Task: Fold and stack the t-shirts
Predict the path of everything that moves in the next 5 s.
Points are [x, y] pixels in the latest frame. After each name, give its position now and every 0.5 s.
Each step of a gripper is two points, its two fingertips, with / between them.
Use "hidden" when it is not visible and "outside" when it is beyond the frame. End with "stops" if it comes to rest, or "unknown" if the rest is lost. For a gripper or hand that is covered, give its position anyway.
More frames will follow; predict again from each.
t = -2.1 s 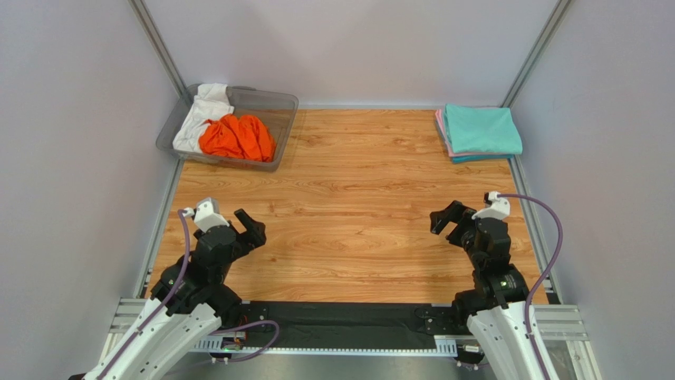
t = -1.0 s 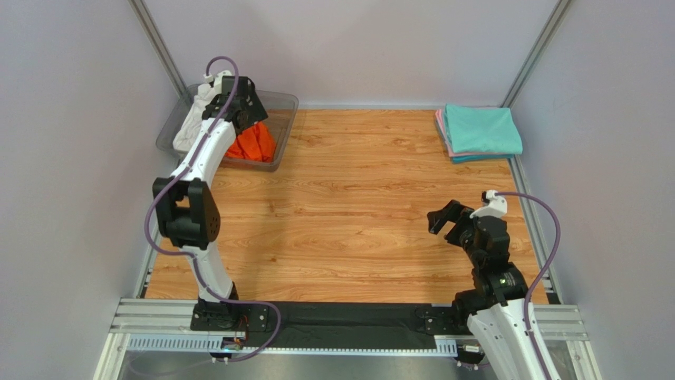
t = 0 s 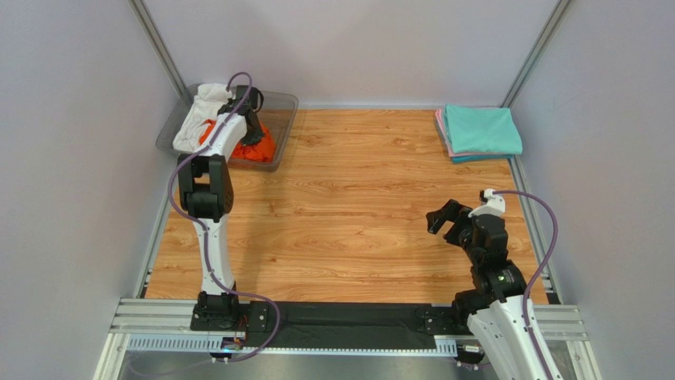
orange t-shirt: [238, 141] [259, 136] [292, 149] [326, 222] [344, 246] [344, 246] [344, 246] [343, 245] [340, 236] [340, 211] [329, 233]
robot's left gripper: [255, 144]/[255, 144] [247, 98]/[247, 98] [274, 92]/[274, 92] [351, 176]/[351, 176] [348, 206]/[371, 214] [285, 241]/[310, 241] [277, 276]/[302, 271] [304, 273]/[304, 273] [281, 233]/[281, 233] [212, 182]/[212, 182] [225, 180]/[225, 180]
robot's right gripper: [429, 214]/[455, 223] [429, 213]/[455, 222] [429, 214]/[455, 223] [429, 214]/[455, 223] [429, 214]/[455, 223] [415, 218]/[441, 223] [362, 243]/[388, 231] [359, 234]/[374, 228] [393, 207]/[393, 207] [464, 175]/[464, 175] [479, 181]/[479, 181]

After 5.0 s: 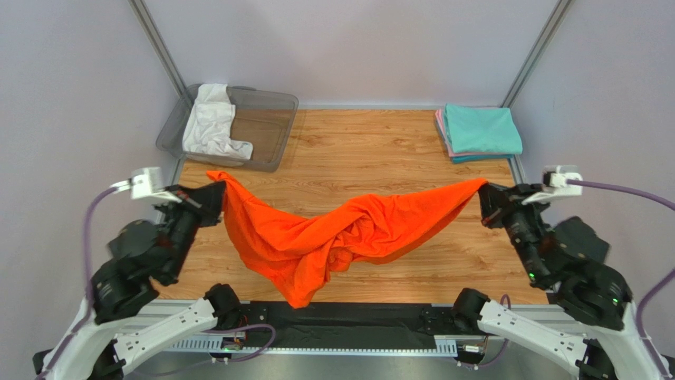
orange t-shirt: [329, 233] [332, 237] [331, 237] [328, 235] [328, 235] [331, 232] [339, 224] [356, 210] [355, 221] [366, 233] [373, 226]
robot's left gripper: [225, 180]/[225, 180] [253, 210]/[253, 210] [268, 204]/[297, 199] [310, 272]/[337, 283] [316, 279]/[342, 288] [325, 273]/[325, 273] [288, 219]/[288, 219] [257, 182]/[257, 182] [250, 189]/[250, 189] [260, 155]/[260, 155] [277, 157]/[304, 153]
robot's right gripper: [479, 181]/[479, 181] [446, 203]/[446, 203] [440, 200]/[440, 200] [440, 206]/[440, 206] [441, 207]/[441, 207] [439, 206]/[439, 206] [444, 196]/[444, 196] [462, 169]/[462, 169] [512, 189]/[512, 189] [478, 171]/[478, 171] [441, 158]/[470, 166]

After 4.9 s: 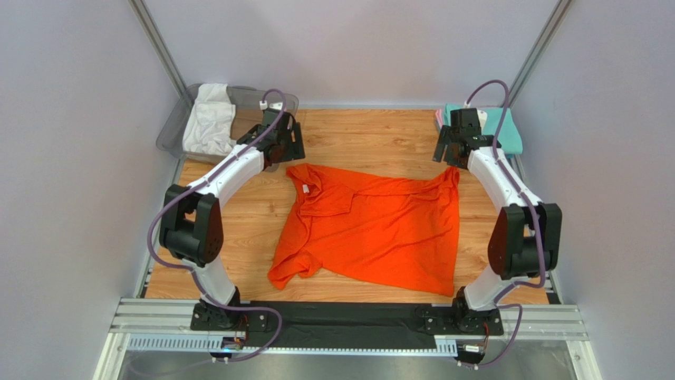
orange t-shirt: [373, 226] [373, 226] [373, 225] [369, 214] [372, 209] stops
robot's left gripper: [278, 158]/[301, 154] [297, 213]/[323, 215] [292, 254]/[317, 253] [293, 227]/[317, 220] [282, 214]/[308, 209] [264, 261]/[286, 250] [277, 250]/[280, 249] [276, 246]/[276, 246] [275, 239]/[275, 239] stops
robot's right gripper: [443, 159]/[469, 166] [425, 191]/[453, 200] [405, 227]/[428, 237] [403, 210]/[427, 221] [414, 188]/[440, 199] [430, 208]/[457, 222] [429, 217]/[456, 231] [430, 225]/[456, 241] [432, 229]/[458, 248] [432, 249]/[452, 268] [436, 255]/[444, 263]

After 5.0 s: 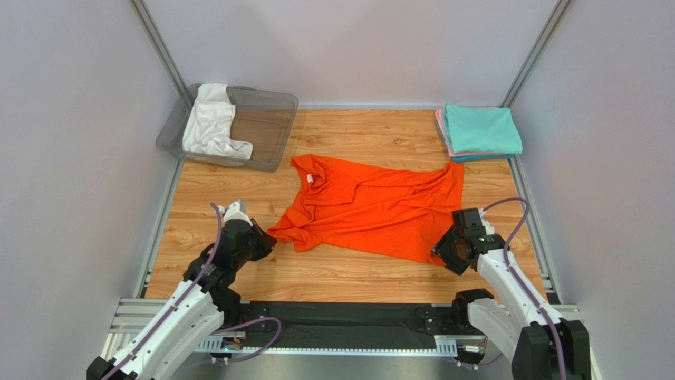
orange t-shirt: [376, 208] [371, 201] [361, 187] [353, 205] [338, 244] [351, 225] [367, 232] [368, 229] [369, 232] [372, 239] [372, 242]
robot's left gripper: [275, 240]/[275, 240] [273, 232]/[273, 232] [257, 176]/[257, 176] [179, 139]/[179, 139] [78, 176]/[78, 176] [246, 84]/[246, 84] [299, 145]/[299, 145] [300, 150]/[300, 150] [295, 169]/[295, 169] [289, 194]/[289, 194] [298, 223]/[298, 223]
robot's right gripper: [434, 254]/[446, 265] [442, 248]/[442, 248] [474, 180]/[474, 180] [537, 151]/[537, 151] [578, 175]/[578, 175] [486, 139]/[486, 139] [449, 171]/[449, 171] [448, 170]/[448, 170] [457, 169]/[457, 169] stops

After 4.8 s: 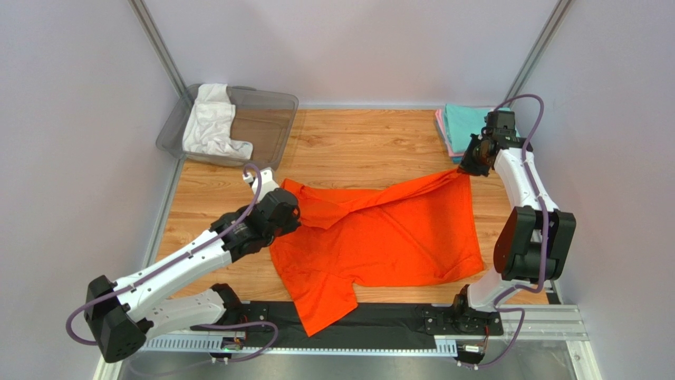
robot's left gripper: [295, 216]/[295, 216] [295, 237]/[295, 237] [292, 256]/[292, 256] [293, 260]/[293, 260] [298, 231]/[298, 231] [297, 216]/[297, 216] [298, 215]/[298, 215] [299, 216]/[299, 216] [297, 218]/[297, 218] [295, 246]/[295, 246] [292, 266]/[293, 265]
robot's right gripper: [461, 171]/[461, 171] [464, 173]/[464, 173] [468, 209]/[470, 210] [457, 203]/[481, 213] [381, 223]/[408, 221] [331, 254]/[349, 246] [322, 244]/[335, 240] [331, 238]/[333, 237] [336, 241]/[336, 241] [340, 254]/[340, 254] [347, 264]/[351, 262]

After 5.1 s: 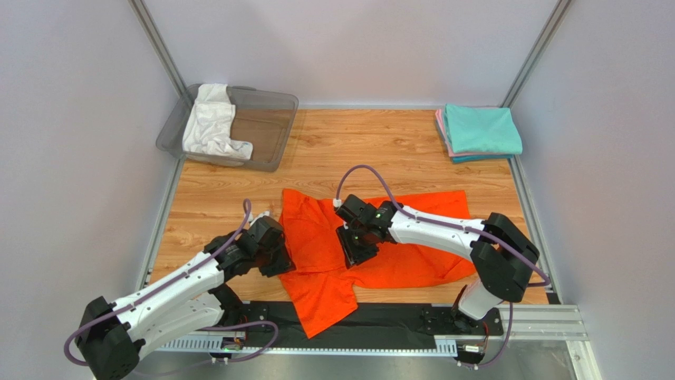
orange t-shirt: [371, 247] [371, 247] [370, 247] [368, 239] [367, 233] stops
robot's left gripper: [288, 270]/[295, 267] [279, 249]/[305, 240] [296, 214]/[322, 204] [294, 204]/[318, 192] [291, 194]/[315, 183] [288, 180]/[314, 170] [299, 256]/[327, 257] [294, 303]/[318, 306] [300, 310]/[313, 312] [309, 313]/[309, 313] [306, 300]/[306, 300]
robot's right gripper: [347, 266]/[356, 263] [365, 227]/[394, 224] [421, 199]/[447, 211] [427, 196]/[451, 211] [428, 192]/[450, 208] [444, 174]/[468, 193] [456, 202]/[480, 225] [454, 213]/[479, 235] [459, 217]/[482, 240] [458, 231]/[475, 259] [446, 257]/[461, 282]

